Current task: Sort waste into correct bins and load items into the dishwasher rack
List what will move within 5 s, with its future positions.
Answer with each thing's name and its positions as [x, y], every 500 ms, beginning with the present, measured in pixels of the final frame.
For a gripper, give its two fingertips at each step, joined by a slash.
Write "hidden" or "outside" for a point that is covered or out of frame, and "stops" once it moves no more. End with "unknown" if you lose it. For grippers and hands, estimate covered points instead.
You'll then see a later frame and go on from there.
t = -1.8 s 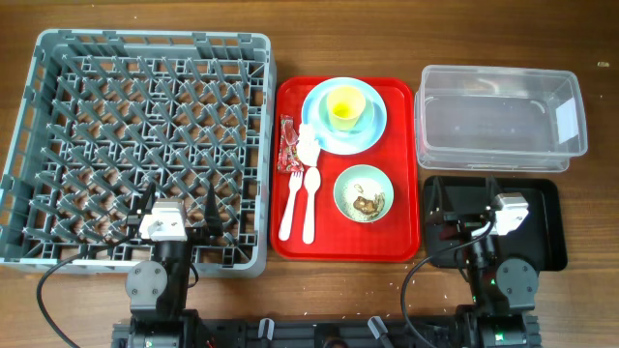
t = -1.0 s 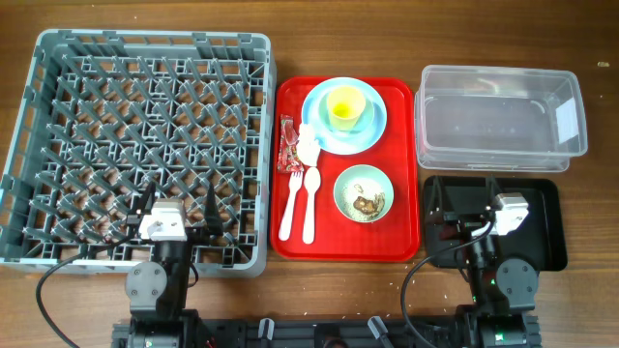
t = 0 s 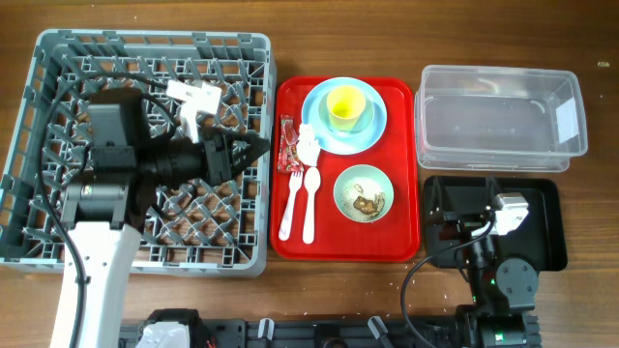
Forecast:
white plastic spoon: [310, 204] [310, 204] [310, 204] [311, 203] [313, 197] [252, 162] hidden hidden [255, 160] stops
robot's left gripper: [260, 141]/[267, 144] [296, 190]/[298, 190] [309, 205]/[316, 205] [307, 198]/[313, 198] [315, 190]/[316, 190] [235, 135]/[235, 135] [241, 141]/[246, 141] [255, 139]/[264, 139] [290, 197]/[301, 199] [300, 199]/[302, 199] [255, 137]/[255, 137]

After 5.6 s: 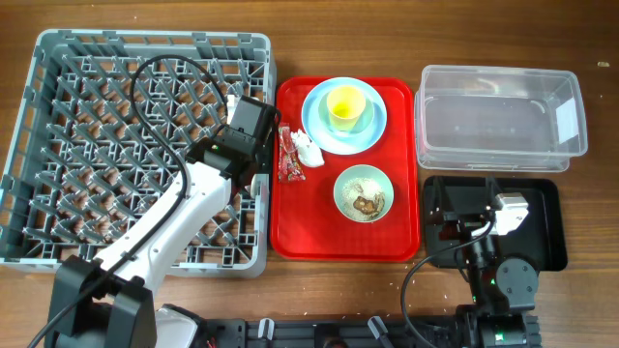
robot's left gripper: [239, 147]/[247, 148] [250, 139]/[267, 139] [252, 145]/[300, 147] stops
robot's right gripper: [438, 177]/[487, 175] [438, 177]/[487, 175] [438, 177]/[487, 175] [442, 175]/[480, 175] [437, 183]/[445, 185] [425, 201]/[437, 202] [423, 201]/[424, 201] [421, 192]/[421, 192] [415, 191]/[423, 190] [347, 192]/[361, 187] [326, 209]/[340, 203]

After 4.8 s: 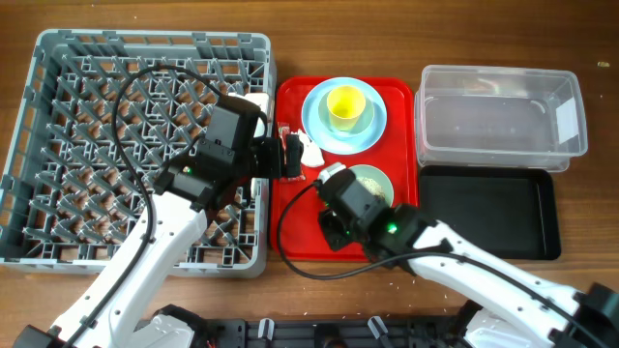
mint green bowl: [364, 193] [373, 191] [424, 182] [487, 191] [496, 194] [495, 195] [487, 197] [467, 182] [408, 193] [376, 207] [375, 208]
rice and food scraps: [366, 202] [366, 202] hidden [491, 211] [499, 227] [499, 230] [496, 229] [498, 224] [500, 220] stops
robot's right gripper: [323, 217]/[336, 210] [334, 205]/[337, 204] [405, 185]/[405, 185] [469, 184]/[469, 184] [506, 184]/[506, 184] [516, 183]/[516, 183] [509, 187]/[509, 187] [501, 166]/[501, 166] [384, 193]/[384, 193] [339, 208]/[354, 207] [333, 174]/[378, 169]

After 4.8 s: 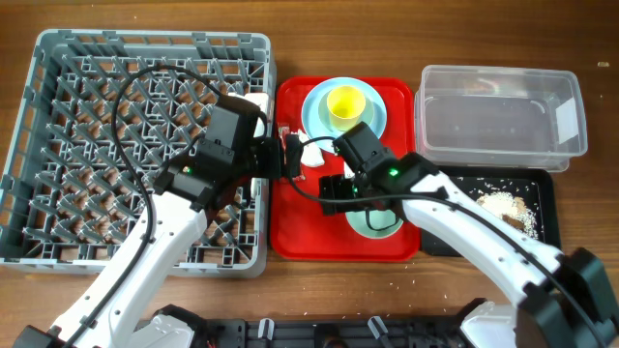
robot's left gripper: [252, 144]/[300, 147] [252, 144]/[300, 147] [252, 144]/[300, 147] [251, 144]/[298, 146] [251, 144]/[298, 146] [251, 144]/[299, 146] [101, 152]/[140, 120] [78, 163]/[114, 127] stops
robot's right gripper: [320, 198]/[356, 194] [356, 160]/[407, 158] [347, 146]/[356, 145] [306, 166]/[325, 155] [303, 157]/[321, 147] [328, 146]/[348, 137] [302, 154]/[322, 143] [313, 128]/[314, 128] [293, 184]/[310, 175] [302, 178]/[320, 176] [308, 156]/[309, 156]

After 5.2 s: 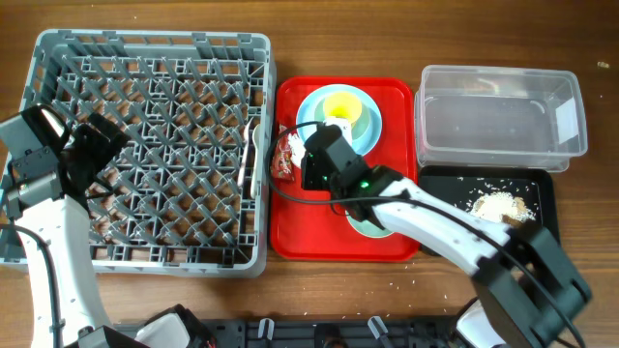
crumpled white napkin: [301, 151] [301, 151] hidden hidden [452, 134] stops
red wrapper: [283, 155] [285, 156] [290, 159] [290, 159] [290, 159] [290, 159] [382, 141] [474, 122] [482, 140] stops
robot's right gripper: [303, 161]/[320, 162] [307, 162]/[308, 162] [483, 116]/[485, 117] [397, 133]/[417, 133] [264, 187]/[289, 174] [284, 174]/[310, 168] [304, 172]/[305, 172] [535, 132]/[536, 132] [494, 124]/[532, 147] [497, 108]/[543, 136] [487, 115]/[531, 141]

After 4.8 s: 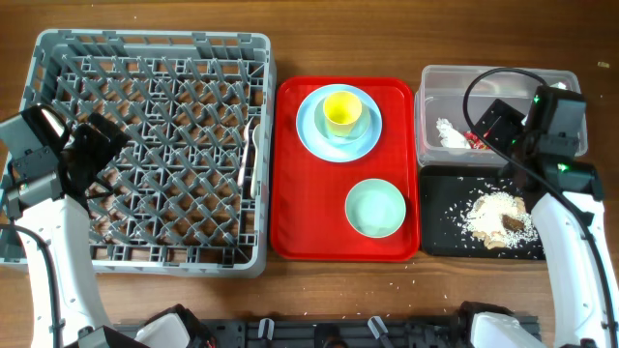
mint green bowl: [375, 208] [375, 208] [375, 208] [375, 208] [375, 208] [375, 208] [365, 200] [353, 191] [290, 162] [224, 133] [198, 128]
robot's left gripper: [78, 163]/[114, 127] [78, 163]/[114, 127] [152, 160]/[177, 128] [267, 167]/[309, 166] [308, 170]/[331, 175] [386, 221]/[402, 232] [392, 228]/[395, 231] [381, 210]/[382, 210] [322, 162]/[322, 162] [229, 122]/[229, 122] [200, 117]/[200, 117]

